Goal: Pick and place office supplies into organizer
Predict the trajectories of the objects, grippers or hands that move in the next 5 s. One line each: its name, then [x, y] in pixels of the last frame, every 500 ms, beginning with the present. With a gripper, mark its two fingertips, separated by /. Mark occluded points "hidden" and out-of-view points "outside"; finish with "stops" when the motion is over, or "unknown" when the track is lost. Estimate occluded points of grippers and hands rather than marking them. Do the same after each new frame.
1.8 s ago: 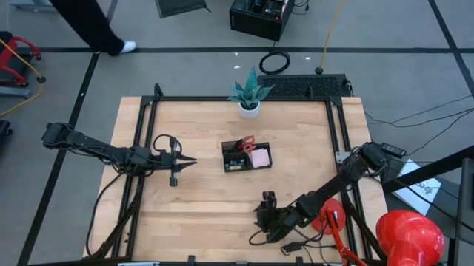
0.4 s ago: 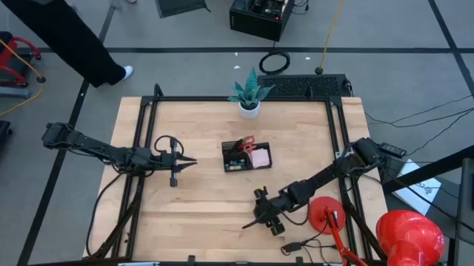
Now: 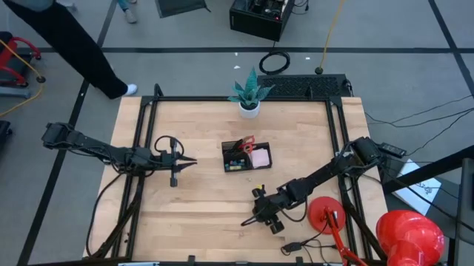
robot's right gripper: [258, 218]/[255, 210] [257, 215]/[256, 212] [254, 213]/[253, 210] [232, 184]/[232, 181] [231, 167]/[231, 164] [235, 164]/[235, 161] [239, 163]/[239, 160] [242, 161]/[242, 158] [240, 164]/[241, 156] [238, 180]/[238, 171] [248, 184]/[248, 176]

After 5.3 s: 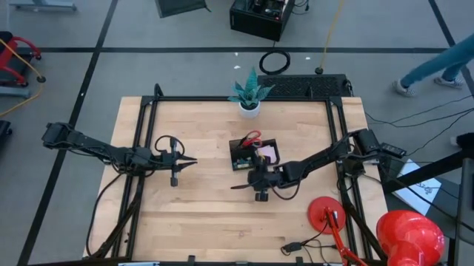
robot's right gripper: [251, 182]/[252, 175] [250, 183]/[251, 176] [250, 183]/[251, 177] [249, 181]/[249, 180] [250, 190]/[250, 189] [244, 185]/[245, 180] [245, 186]/[249, 181] [245, 186]/[248, 181] [250, 190]/[254, 184] stops

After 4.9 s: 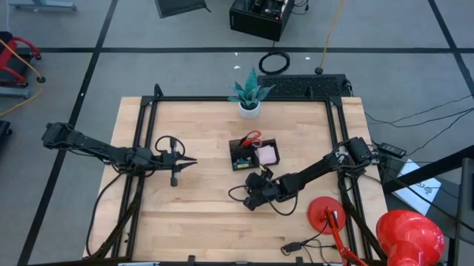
robot's left gripper: [197, 160]/[197, 162] [197, 160]/[197, 162] [197, 160]/[197, 162] [197, 160]/[197, 162] [197, 160]/[197, 162] [197, 160]/[197, 162] [197, 160]/[197, 163] [197, 160]/[197, 162] [197, 164]/[197, 167] [201, 190]/[200, 193] [231, 221]/[230, 223]
robot's right gripper: [253, 189]/[254, 188] [249, 189]/[250, 187] [244, 177]/[245, 175] [244, 165]/[245, 163] [244, 163]/[246, 160] [244, 165]/[248, 159] [238, 182]/[239, 175] [250, 212]/[250, 211] [260, 195]/[260, 195] [264, 193]/[264, 193] [263, 192]/[263, 192]

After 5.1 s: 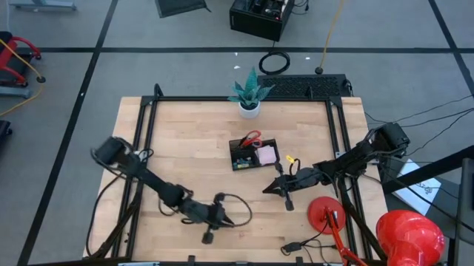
robot's left gripper: [233, 225]/[233, 227] [238, 246]/[237, 248] [241, 235]/[240, 237] [247, 249]/[246, 252] [241, 238]/[240, 240] [233, 227]/[233, 229] [233, 227]/[233, 229] [240, 224]/[239, 226] [247, 223]/[240, 233] [245, 232]/[235, 240] [244, 228]/[235, 235]

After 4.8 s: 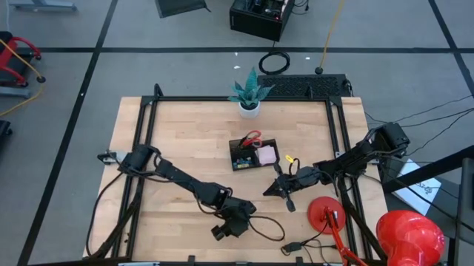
robot's left gripper: [247, 229]/[238, 236] [244, 227]/[235, 234] [243, 227]/[235, 233] [241, 228]/[238, 230] [243, 227]/[240, 228] [249, 203]/[248, 205] [248, 170]/[247, 173] [245, 163]/[245, 166] [242, 160]/[241, 163] [243, 161]/[242, 164] [245, 158]/[244, 166]

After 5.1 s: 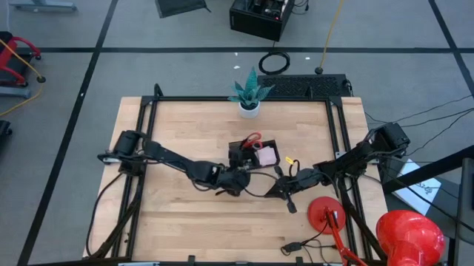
robot's left gripper: [247, 161]/[246, 170] [244, 182]/[244, 182] [240, 171]/[240, 171] [245, 180]/[245, 180] [240, 169]/[240, 169] [205, 157]/[205, 157] [197, 163]/[197, 163] [189, 165]/[189, 165] [186, 159]/[186, 159] stops
robot's right gripper: [264, 197]/[264, 197] [264, 198]/[264, 197] [264, 198]/[264, 197] [265, 201]/[265, 201] [269, 181]/[269, 180] [287, 179]/[287, 178] [293, 166]/[293, 166] [295, 166]/[294, 166] [297, 165]/[297, 165] [291, 154]/[291, 154] [290, 157]/[290, 156]

